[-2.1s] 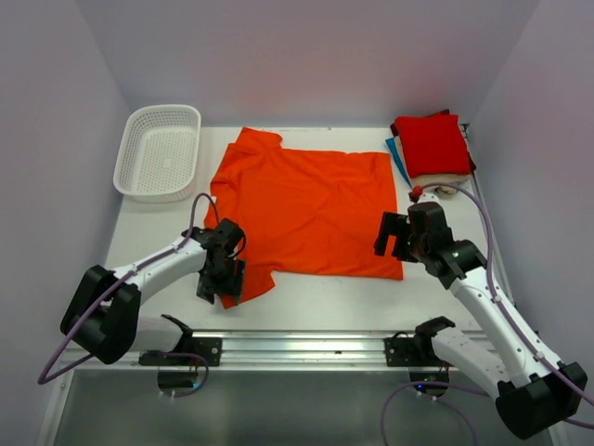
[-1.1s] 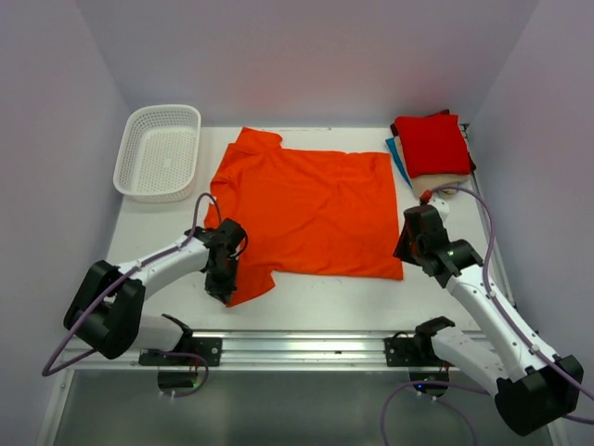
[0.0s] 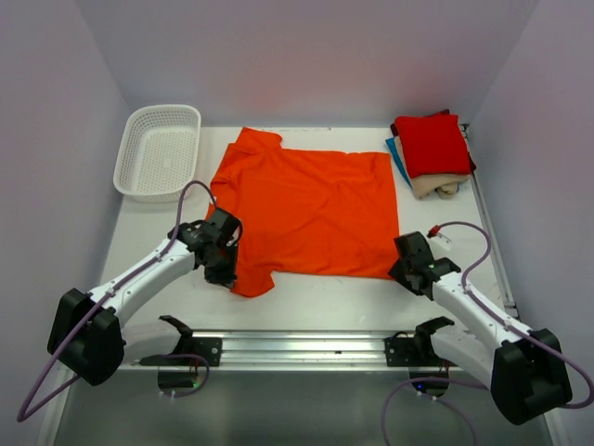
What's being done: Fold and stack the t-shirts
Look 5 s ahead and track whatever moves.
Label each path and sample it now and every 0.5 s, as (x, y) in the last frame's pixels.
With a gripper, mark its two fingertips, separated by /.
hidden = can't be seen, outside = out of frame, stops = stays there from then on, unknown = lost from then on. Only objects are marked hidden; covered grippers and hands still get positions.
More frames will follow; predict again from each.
orange t-shirt: (299, 214) (300, 214) (301, 214) (302, 209) (302, 204) (302, 198) (302, 195) (303, 193) stops
robot's left gripper: (232, 286)/(233, 286) (232, 286)/(233, 286) (232, 282)/(232, 282) (223, 262)/(224, 262) (220, 236)/(220, 235) (218, 221)/(219, 221) (224, 212)/(224, 212) (223, 204)/(223, 204) (224, 199)/(224, 199) (226, 201)/(227, 201) (220, 189)/(239, 185)
robot's right gripper: (396, 273)/(408, 282) (396, 274)/(406, 281) (401, 275)/(401, 275) (405, 264)/(406, 264) (405, 248)/(405, 248) (402, 232)/(402, 232) (402, 223)/(403, 223) (402, 217)/(402, 217) (398, 207)/(399, 207) (386, 206)/(397, 212) (385, 205)/(398, 211)

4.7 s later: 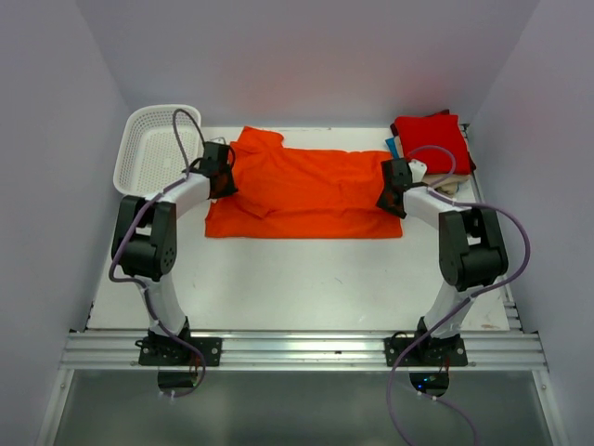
robot's left gripper: (229, 192)/(229, 192) (215, 192)/(244, 185) (249, 209)/(250, 209) (265, 218)/(265, 218) (256, 226)/(257, 226) (256, 217)/(256, 217) (258, 202)/(258, 201) (265, 192)/(265, 192) (243, 132)/(261, 123) (251, 195)/(252, 195) (255, 202)/(255, 202)
robot's right gripper: (386, 206)/(398, 211) (383, 209)/(398, 216) (377, 208)/(377, 208) (331, 227)/(331, 227) (329, 229)/(329, 229) (330, 232)/(330, 232) (330, 235)/(330, 235) (330, 237)/(330, 237) (324, 208)/(340, 212) (346, 186)/(346, 186) (346, 216)/(346, 216)

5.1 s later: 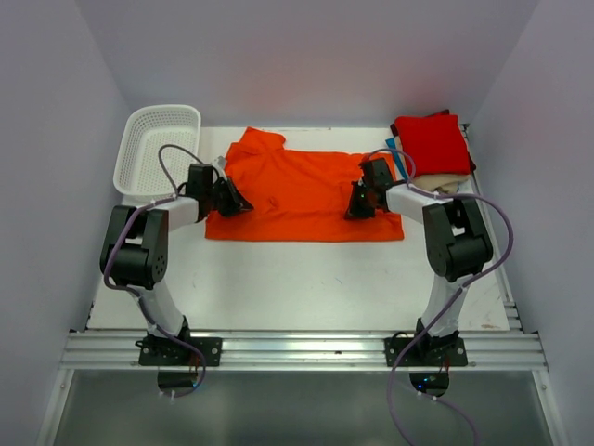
orange t-shirt: (301, 192) (302, 202) (300, 220) (298, 236) (296, 251) (296, 252) (296, 252) (296, 252) (296, 252) (296, 251) (294, 246)
robot's left gripper: (252, 207)/(252, 207) (244, 223)/(245, 222) (242, 262)/(242, 262) (234, 256)/(242, 252) (230, 181)/(238, 178) (222, 174)/(229, 171) (229, 180)/(236, 176) (231, 178)/(241, 173) (242, 179)/(242, 179) (236, 179)/(236, 179) (231, 161)/(231, 161)
robot's right gripper: (346, 217)/(347, 217) (349, 229)/(349, 229) (356, 265)/(356, 265) (360, 260)/(372, 261) (356, 224)/(379, 225) (362, 224)/(386, 225) (363, 225)/(387, 226) (363, 226)/(387, 227) (370, 226)/(386, 228) (400, 214)/(420, 221) (386, 203)/(405, 211)

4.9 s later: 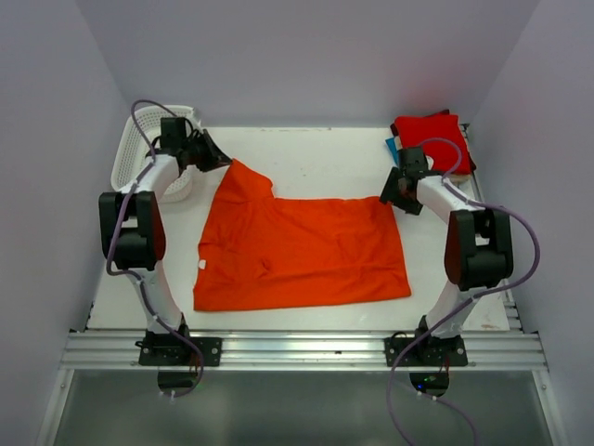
orange t-shirt: (294, 246) (294, 248) (294, 248) (296, 246) (304, 248) (306, 255) (306, 262) stops
robot's left gripper: (231, 161)/(231, 161) (232, 169)/(232, 169) (232, 170)/(232, 170) (231, 164)/(231, 164) (223, 186)/(223, 186) (220, 230)/(220, 229) (218, 253)/(218, 253) (216, 268)/(217, 267) (200, 262)/(226, 248) (226, 234)/(226, 234) (234, 257)/(234, 257)
robot's right gripper: (387, 203)/(407, 211) (380, 192)/(397, 200) (388, 199)/(388, 199) (394, 190)/(394, 190) (406, 189)/(406, 190) (411, 215)/(411, 215) (409, 235)/(409, 235) (408, 237)/(409, 237) (398, 231)/(420, 241) (396, 218)/(396, 218) (380, 243)/(380, 243)

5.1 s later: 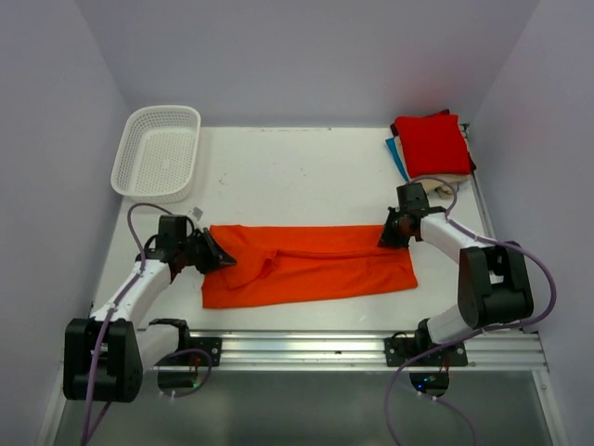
orange t-shirt: (306, 264) (308, 261) (314, 247) (311, 228) (313, 223) (305, 229) (298, 229) stops
robot's left gripper: (235, 261)/(235, 261) (238, 270)/(239, 270) (246, 235)/(246, 234) (258, 186)/(258, 186) (269, 172)/(269, 172) (279, 168)/(280, 168) (283, 165)/(284, 165) (250, 127)/(260, 124) (242, 276)/(256, 272) (253, 314)/(264, 310) (260, 317)/(271, 313)
robot's right gripper: (379, 244)/(379, 244) (376, 248)/(376, 248) (373, 261)/(374, 261) (362, 270)/(363, 270) (353, 280)/(353, 280) (320, 294)/(320, 294) (296, 297)/(296, 297) (281, 265)/(311, 259) (336, 278)/(366, 278) (330, 302)/(356, 305) (330, 301)/(354, 307)

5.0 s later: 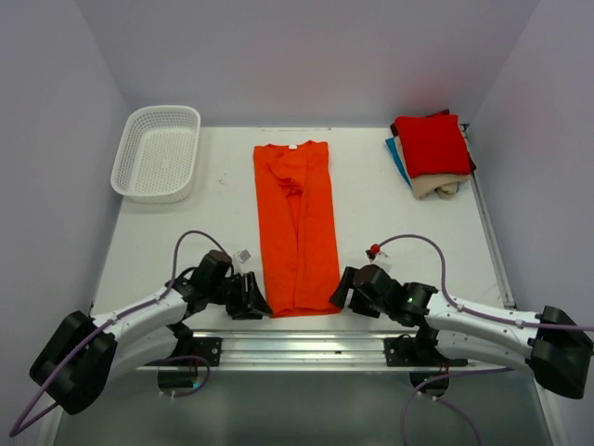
orange t-shirt: (297, 229) (297, 229) (298, 227) (297, 220) (295, 209) (294, 199) (293, 193) stops
robot's left gripper: (262, 315)/(272, 311) (271, 310)/(279, 307) (275, 308)/(275, 308) (277, 282)/(277, 282) (268, 249)/(268, 249) (263, 219)/(263, 219) (262, 190)/(264, 190) (238, 159)/(263, 152) (241, 231)/(264, 224) (251, 231)/(269, 223) (254, 231)/(268, 224)
robot's right gripper: (330, 300)/(352, 306) (331, 303)/(339, 306) (337, 306)/(338, 306) (330, 282)/(330, 282) (338, 249)/(338, 249) (329, 225)/(330, 225) (316, 187)/(326, 189) (316, 174)/(345, 180) (322, 225)/(347, 231) (312, 226)/(330, 234) (317, 232)/(332, 239)

